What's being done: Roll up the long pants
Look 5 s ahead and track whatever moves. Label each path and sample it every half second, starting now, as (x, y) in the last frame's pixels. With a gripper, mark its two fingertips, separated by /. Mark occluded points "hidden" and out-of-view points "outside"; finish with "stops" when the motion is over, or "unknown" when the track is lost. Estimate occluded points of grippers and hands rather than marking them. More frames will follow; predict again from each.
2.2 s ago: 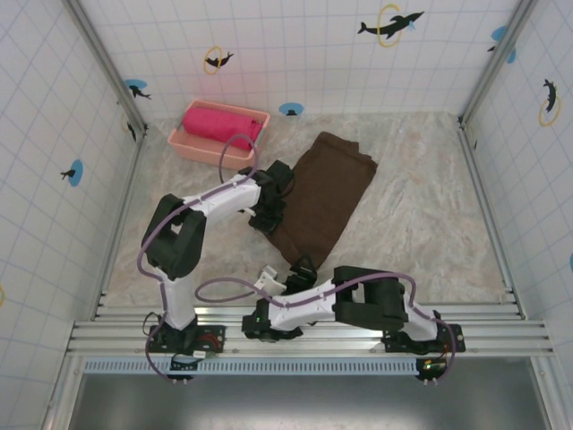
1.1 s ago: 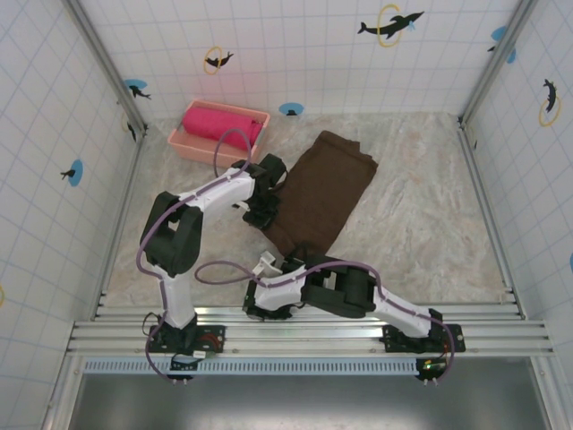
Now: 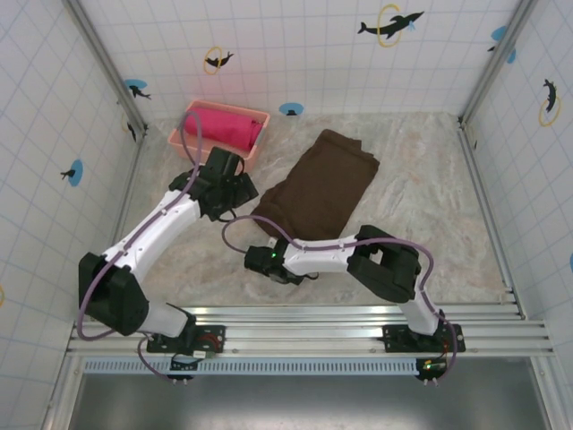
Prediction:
brown long pants: (319, 192) (322, 186) (324, 189) (325, 191) (326, 193) (326, 192) (323, 191) (294, 214) stops
robot's left gripper: (223, 206)/(251, 190) (215, 236)/(242, 219) (240, 242)/(257, 222) (262, 217)/(270, 196) (267, 215)/(273, 200) (273, 211)/(278, 202) (269, 214)/(271, 213) (242, 239)/(245, 238) (241, 244)/(244, 242) (242, 248)/(244, 247) (241, 250)/(243, 249)
robot's right gripper: (305, 258)/(306, 256) (306, 249)/(307, 248) (303, 252)/(304, 251) (299, 256)/(299, 255) (298, 254)/(299, 253) (301, 251)/(301, 250) (302, 249)/(303, 247) (307, 237)/(320, 221) (267, 273)/(280, 241) (265, 270)/(275, 244) (275, 269)/(282, 246)

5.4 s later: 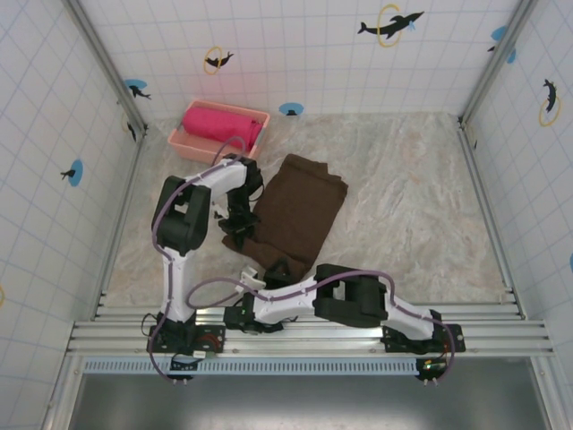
brown long pants: (292, 216) (293, 215) (296, 202) (296, 202) (295, 201) (296, 204) (299, 209) (297, 212) (294, 216) (293, 220) (291, 225)
robot's left gripper: (240, 250)/(242, 249) (219, 252)/(246, 238) (213, 240)/(239, 225) (218, 260)/(235, 241) (229, 255)/(242, 234) (240, 234)/(250, 215) (248, 226)/(251, 220) (250, 229)/(251, 226) (236, 253)/(239, 250) (241, 256)/(245, 254) (242, 256)/(246, 254)
robot's right gripper: (284, 263)/(284, 258) (289, 269)/(290, 266) (291, 257)/(293, 254) (292, 253)/(293, 251) (288, 253)/(289, 251) (283, 257)/(284, 254) (278, 260)/(279, 257) (282, 264)/(291, 248) (286, 243)/(305, 214) (280, 270)/(296, 238) (266, 287)/(277, 258)

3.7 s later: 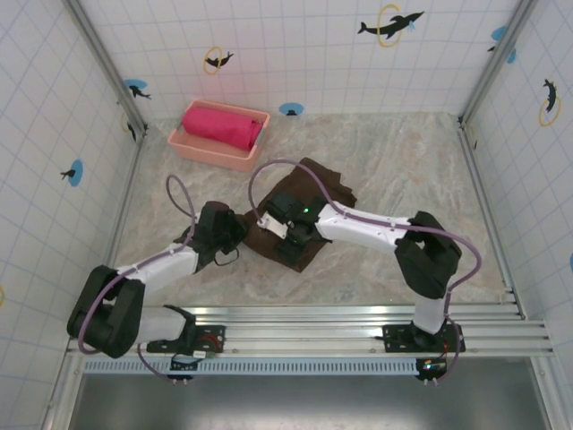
brown long pants: (295, 213) (294, 218) (292, 222) (291, 227) (288, 229) (287, 230) (287, 231) (286, 229) (288, 227) (295, 222) (308, 214)
robot's left gripper: (244, 229)/(246, 226) (237, 254)/(240, 251) (242, 256)/(246, 254) (241, 258)/(244, 256) (238, 263)/(241, 261) (236, 264)/(240, 263) (236, 264)/(240, 262) (237, 263)/(241, 261) (240, 259)/(243, 258) (223, 246)/(250, 232) (197, 235)/(226, 218)
robot's right gripper: (283, 257)/(297, 232) (287, 253)/(305, 223) (270, 281)/(285, 249) (275, 279)/(283, 252) (290, 280)/(299, 254) (289, 282)/(296, 260) (290, 279)/(291, 274) (290, 272)/(290, 258) (291, 261)/(291, 260) (301, 264)/(302, 261) (307, 253)/(309, 250)

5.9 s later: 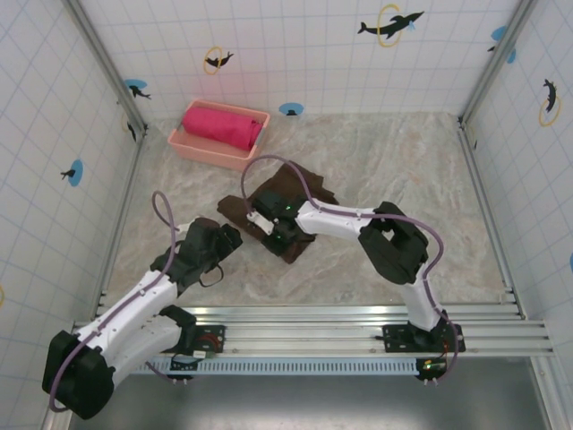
brown long pants: (280, 211) (255, 215) (256, 215) (256, 215) (255, 215) (253, 216) (252, 216) (252, 216) (252, 215) (256, 214) (262, 212)
robot's left gripper: (215, 251)/(237, 232) (210, 259)/(228, 237) (211, 256)/(226, 232) (213, 251)/(227, 227) (210, 251)/(224, 227) (207, 250)/(222, 226) (194, 214)/(203, 187) (208, 230)/(219, 203) (213, 244)/(225, 217) (219, 234)/(227, 213) (230, 226)/(232, 221)
robot's right gripper: (273, 249)/(276, 247) (256, 257)/(258, 254) (256, 258)/(258, 255) (256, 259)/(258, 256) stops

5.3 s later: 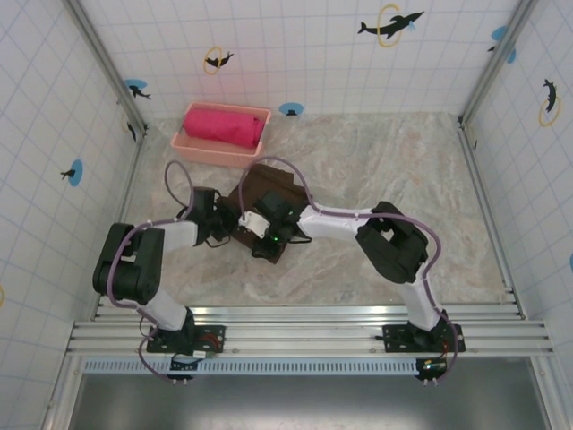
brown long pants: (266, 211) (271, 211) (253, 239) (248, 254) (249, 254) (249, 254) (249, 254) (251, 251) (253, 244) (254, 239) (262, 230)
robot's left gripper: (236, 224)/(239, 218) (238, 225)/(243, 220) (226, 252)/(232, 249) (216, 271)/(222, 268) (216, 271)/(222, 268) (216, 271)/(222, 268) (216, 270)/(222, 266) (216, 269)/(222, 266) (221, 260)/(227, 256) (223, 256)/(229, 252) (224, 253)/(230, 249)
robot's right gripper: (258, 256)/(263, 247) (292, 254)/(307, 234) (275, 252)/(290, 227) (250, 282)/(262, 252) (249, 300)/(258, 271) (248, 303)/(257, 275) (249, 302)/(256, 277) (257, 302)/(263, 277) (267, 278)/(272, 254) (266, 278)/(271, 255) (267, 265)/(268, 261)

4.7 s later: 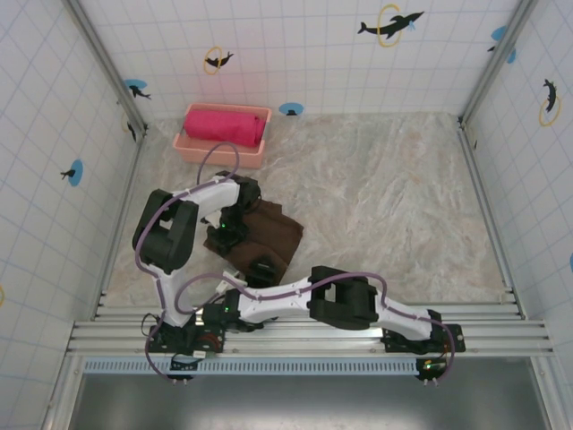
brown long pants: (255, 237) (267, 226) (284, 206) (296, 193) (297, 193) (298, 193) (298, 193) (300, 196) (301, 199) (300, 203) (298, 207)
robot's left gripper: (223, 256)/(229, 252) (223, 245)/(242, 233) (207, 206)/(232, 188) (230, 208)/(250, 191) (247, 191)/(259, 171) (257, 202)/(267, 181) (268, 193)/(275, 175) (275, 192)/(282, 176) (277, 194)/(279, 190) (279, 200)/(284, 195) (276, 205)/(282, 200)
robot's right gripper: (264, 276)/(268, 256) (275, 258)/(277, 252) (292, 244)/(295, 238) (298, 225)/(302, 219) (298, 224)/(303, 219) (297, 223)/(301, 218) (295, 223)/(299, 218) (293, 223)/(297, 218) (291, 226)/(297, 219) (293, 227)/(312, 202) (279, 241)/(298, 214)

